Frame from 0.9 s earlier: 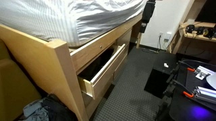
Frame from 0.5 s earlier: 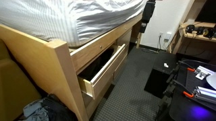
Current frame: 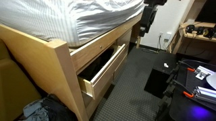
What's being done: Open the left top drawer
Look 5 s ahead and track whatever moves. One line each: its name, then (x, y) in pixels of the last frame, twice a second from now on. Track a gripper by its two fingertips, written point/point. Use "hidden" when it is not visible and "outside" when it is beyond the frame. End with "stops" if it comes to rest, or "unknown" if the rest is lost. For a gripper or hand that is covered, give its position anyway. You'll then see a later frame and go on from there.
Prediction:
gripper: (145, 32)/(141, 36) (154, 44)/(146, 47) (152, 50)/(140, 51) (150, 58)/(138, 58) (142, 64)/(130, 61) (136, 71)/(124, 66) (131, 63)/(121, 58) (129, 63)/(119, 57) (119, 65)/(110, 59) (114, 65)/(106, 58) (116, 67)/(107, 61)

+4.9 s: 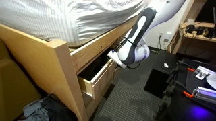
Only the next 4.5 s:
light wooden drawer: (100, 70) (100, 70) (100, 71) (101, 71) (102, 72) (102, 72) (102, 72) (102, 72) (102, 73) (105, 76)
gripper: (116, 67)/(107, 61) (115, 67)/(107, 61) (116, 69)/(107, 63) (116, 68)/(107, 63) (119, 67)/(109, 64) (119, 61)/(108, 60) (120, 67)/(110, 66) (120, 68)/(110, 66) (120, 68)/(110, 66) (127, 77)/(115, 74)

